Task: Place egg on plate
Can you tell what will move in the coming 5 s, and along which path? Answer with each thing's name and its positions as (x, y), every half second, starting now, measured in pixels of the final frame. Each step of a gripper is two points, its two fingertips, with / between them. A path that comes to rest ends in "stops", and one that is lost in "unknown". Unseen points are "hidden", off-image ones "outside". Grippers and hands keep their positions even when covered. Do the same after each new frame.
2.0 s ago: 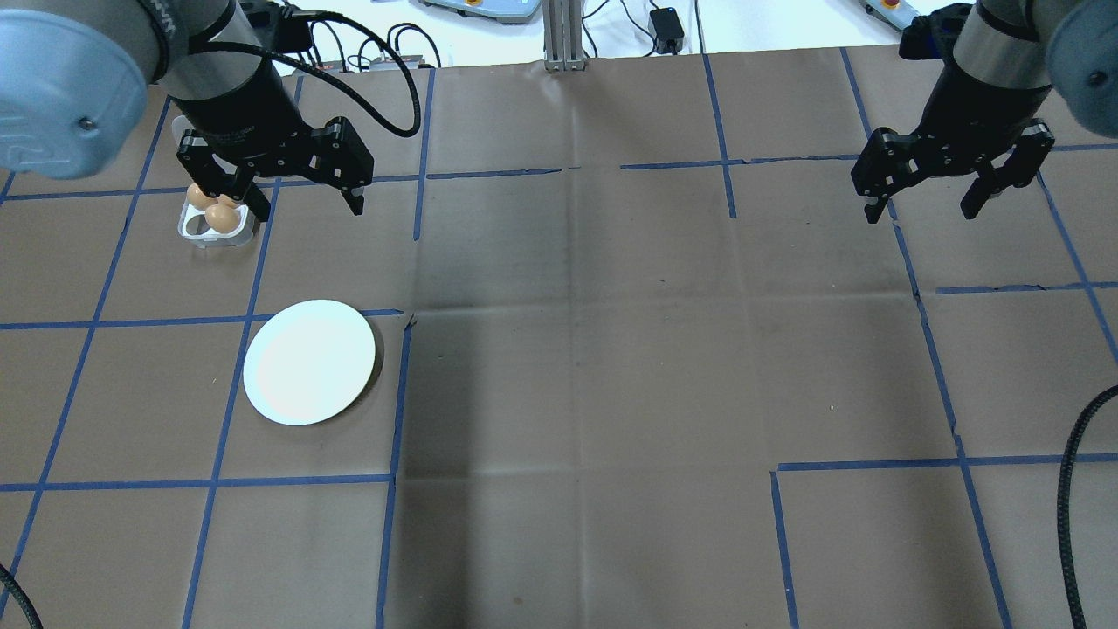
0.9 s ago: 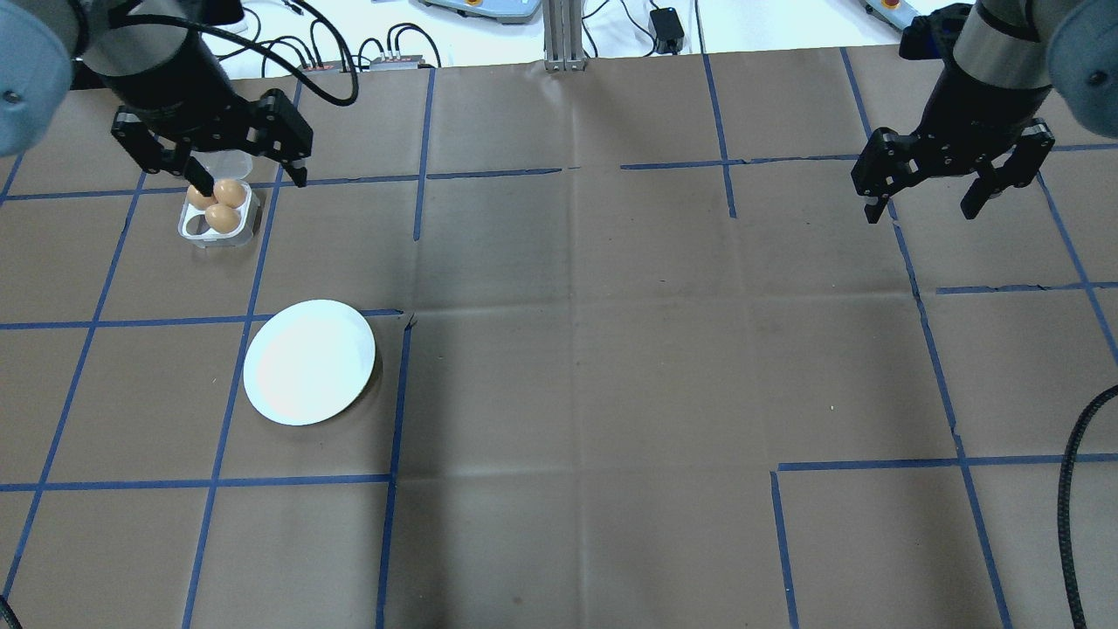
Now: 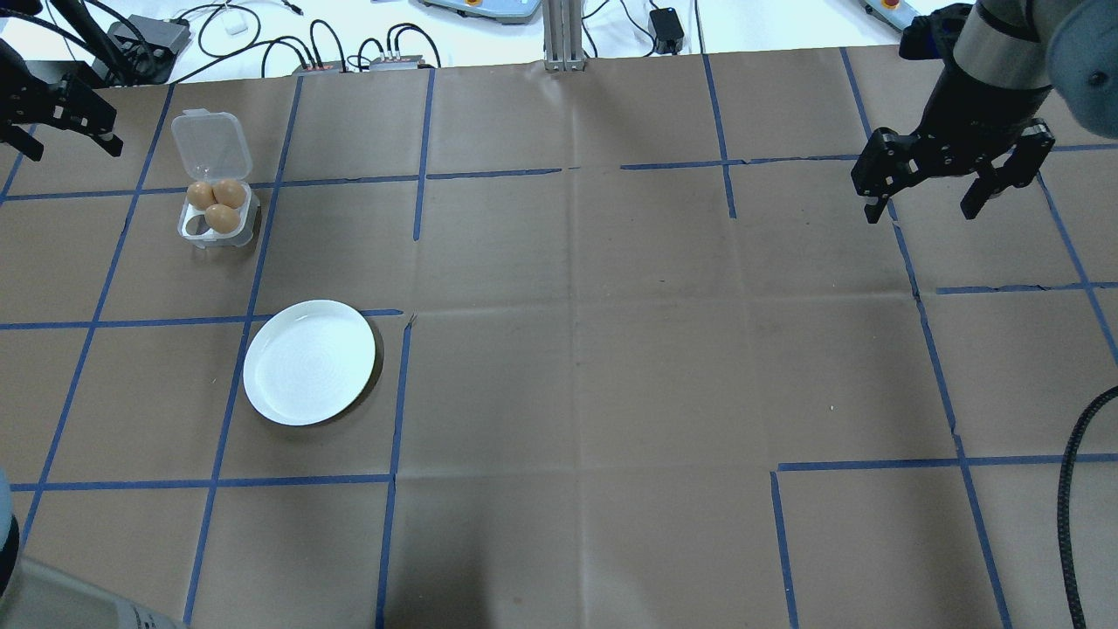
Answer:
brown egg: (222, 218) (222, 218) (222, 218) (222, 218) (222, 218) (221, 218) (217, 218) (216, 218) (209, 212) (187, 202) (233, 217)
robot's left gripper: (43, 154)/(117, 151) (97, 168)/(162, 165) (156, 190)/(215, 188) (182, 210)/(237, 209) (188, 216)/(237, 216) (197, 219)/(236, 218) (205, 220)/(232, 220) (212, 219)/(226, 219) (210, 214)/(215, 214) (184, 200)/(189, 200) (227, 215)/(232, 215)

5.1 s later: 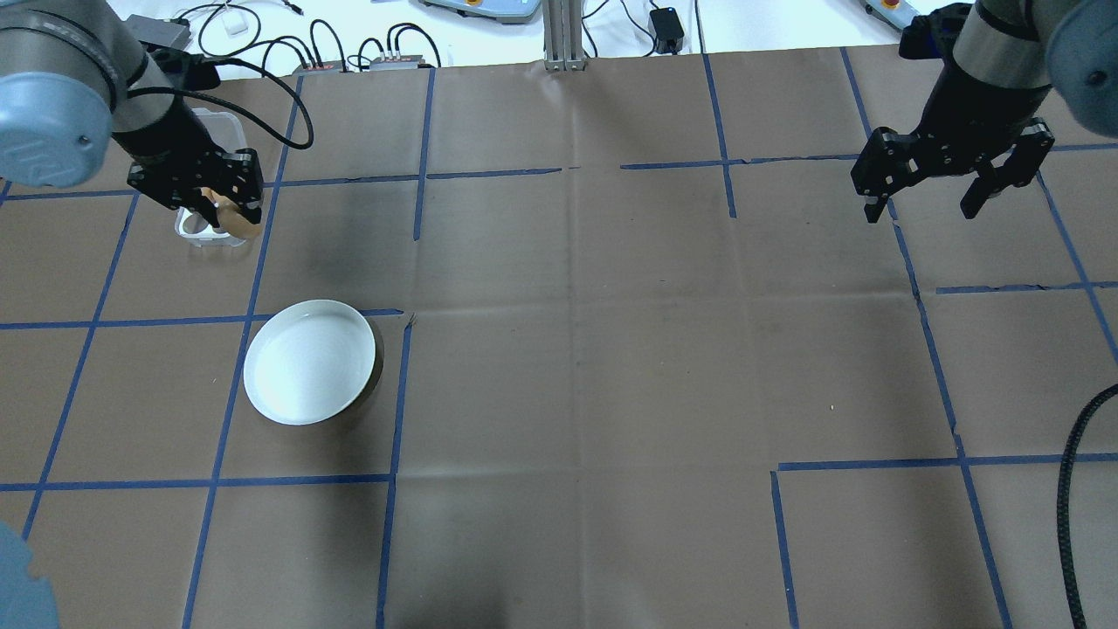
brown egg: (238, 218) (302, 311) (322, 338) (334, 325) (338, 342) (343, 363) (346, 378) stops
robot's left gripper: (237, 223)/(241, 222) (302, 313)/(306, 313) (284, 342)/(346, 337) (261, 319)/(327, 315) (201, 272)/(280, 267) (136, 204)/(217, 206) (89, 140)/(159, 151) (84, 103)/(138, 130) (114, 110)/(140, 151) (152, 134)/(156, 178) (174, 153)/(177, 194)

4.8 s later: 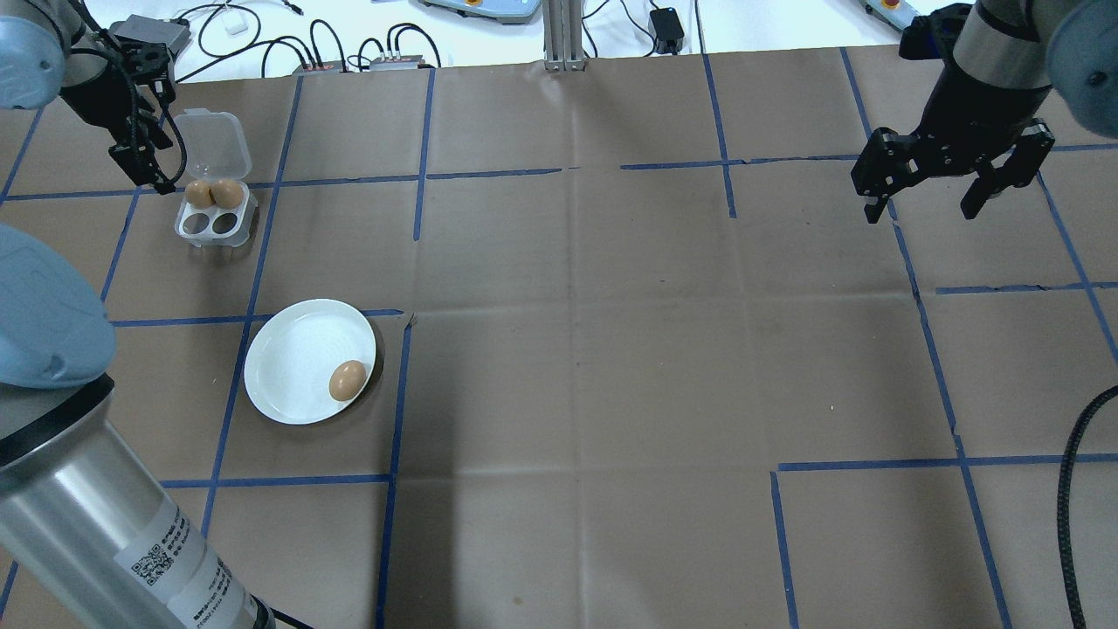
brown egg: (201, 194) (201, 194) (201, 194) (202, 194) (204, 193) (204, 192) (204, 191) (203, 189) (184, 178) (159, 180) (202, 246)
robot's left gripper: (165, 147)/(168, 189) (180, 153)/(184, 195) (187, 160)/(192, 201) (195, 172)/(200, 211) (193, 172)/(198, 209) (195, 180)/(199, 206) (197, 184)/(200, 203) (196, 186)/(198, 199) (177, 172)/(180, 185) (153, 174)/(156, 188) (185, 248)/(192, 262)

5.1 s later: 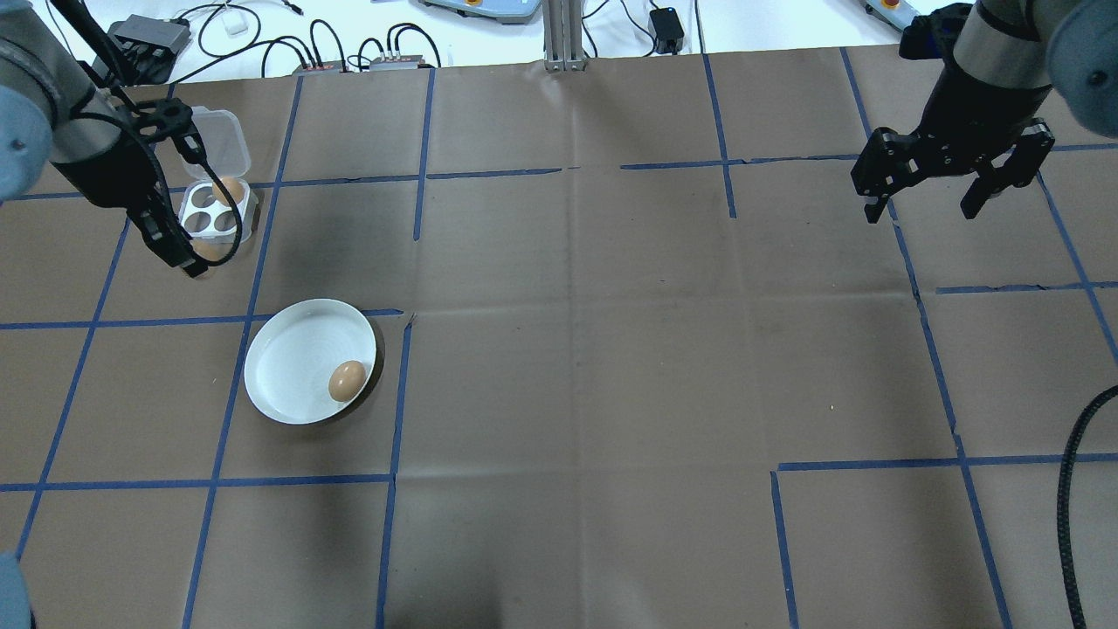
brown egg: (206, 253) (277, 323) (307, 349) (312, 342) stops
robot's left gripper: (194, 257)/(200, 270) (264, 327)/(274, 343) (273, 329)/(300, 372) (254, 289)/(285, 334) (215, 233)/(257, 273) (181, 173)/(235, 197) (137, 135)/(198, 137) (160, 144)/(219, 138) (197, 177)/(253, 170) (196, 183)/(249, 181) (205, 186)/(243, 186)

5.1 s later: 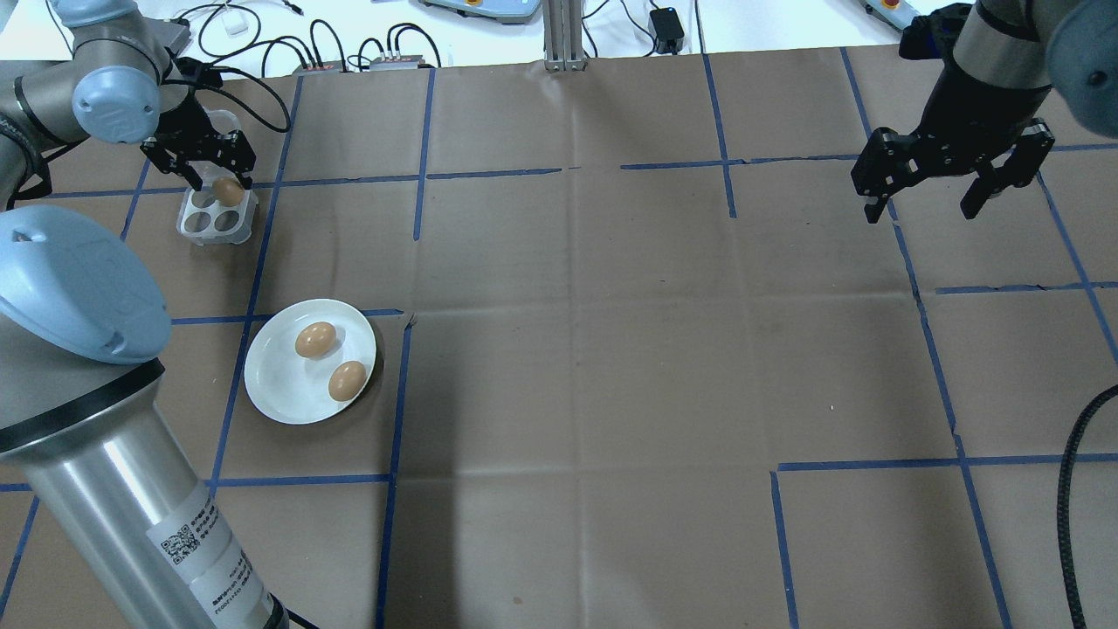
brown egg: (314, 339) (314, 339) (314, 339) (314, 339) (314, 339) (314, 339) (316, 339) (326, 340) (347, 340) (356, 337) (356, 337)
brown egg: (229, 192) (224, 193) (219, 190) (202, 176) (187, 185) (215, 269) (262, 328) (289, 343) (299, 328) (297, 318) (298, 317)
robot's left gripper: (206, 187)/(243, 186) (212, 190)/(239, 190) (218, 192)/(231, 192) (199, 175)/(212, 175) (168, 168)/(181, 167) (207, 260)/(219, 258) (261, 334)/(274, 333) (242, 340)/(306, 333) (221, 324)/(290, 316) (165, 297)/(247, 286) (175, 252)/(264, 232)

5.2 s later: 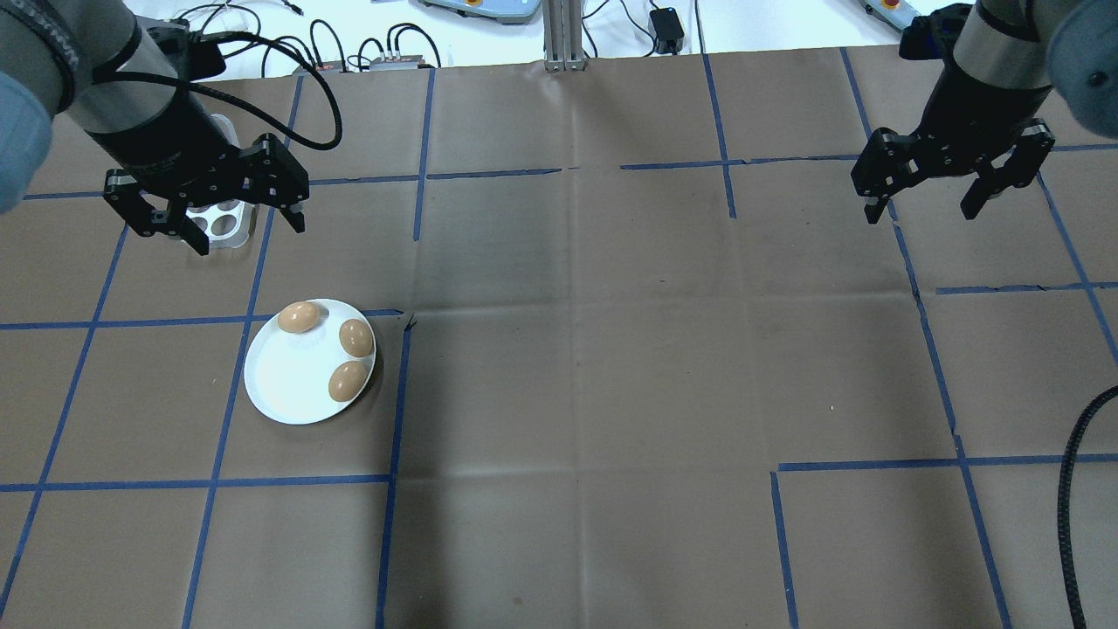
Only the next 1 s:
robot's left gripper: (209, 246)/(297, 227) (258, 246)/(348, 229) (263, 243)/(353, 233)

